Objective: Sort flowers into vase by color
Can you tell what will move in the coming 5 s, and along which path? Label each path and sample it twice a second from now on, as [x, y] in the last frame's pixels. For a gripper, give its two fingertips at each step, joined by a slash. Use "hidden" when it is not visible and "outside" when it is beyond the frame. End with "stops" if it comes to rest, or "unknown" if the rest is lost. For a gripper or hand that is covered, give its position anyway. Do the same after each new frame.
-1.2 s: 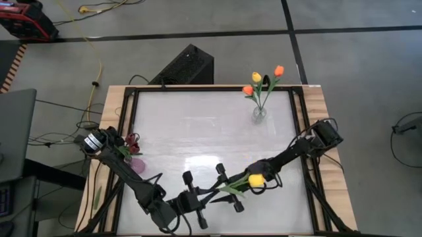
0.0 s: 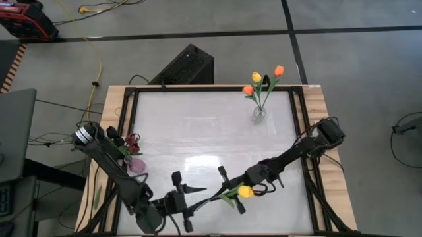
yellow tulip: [231, 194] [260, 146] [278, 100] [277, 90] [275, 88] [262, 90] [249, 101] stops
robot's left gripper: [207, 190]/[210, 198] [190, 181]/[192, 192] [188, 168]/[190, 177] [177, 161]/[179, 171] [179, 159]/[180, 168] [177, 158]/[178, 168] [177, 159]/[177, 169] [163, 129]/[165, 139] [141, 96]/[144, 104] [114, 87]/[118, 93] [118, 91]/[124, 95]
robot's right gripper: [209, 200]/[209, 200] [243, 163]/[243, 162] [268, 106]/[268, 106] [269, 100]/[269, 100] [269, 99]/[270, 99] [264, 103]/[265, 102] [265, 108]/[269, 104] [266, 119]/[269, 113] [265, 129]/[266, 124] [264, 129]/[264, 129] [264, 129]/[264, 129]

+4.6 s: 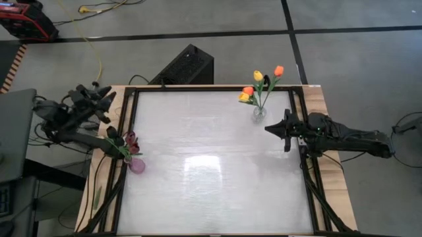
pink vase with dark tulips: [130, 153] [130, 153] [130, 153] [131, 154] [133, 157] [134, 159] stops
robot's left gripper: [112, 87]/[116, 92] [119, 92]/[124, 95] [128, 97]/[132, 101] [137, 104]/[142, 107] [152, 113]/[156, 118] [160, 122]/[162, 127] [164, 130]/[164, 130] stops
robot's right gripper: [264, 129]/[264, 129] [264, 129]/[264, 129] [264, 130]/[264, 130] [264, 133]/[264, 133] [264, 135]/[264, 134] [264, 135]/[264, 134] [261, 137]/[261, 137] [258, 142]/[258, 142] stops

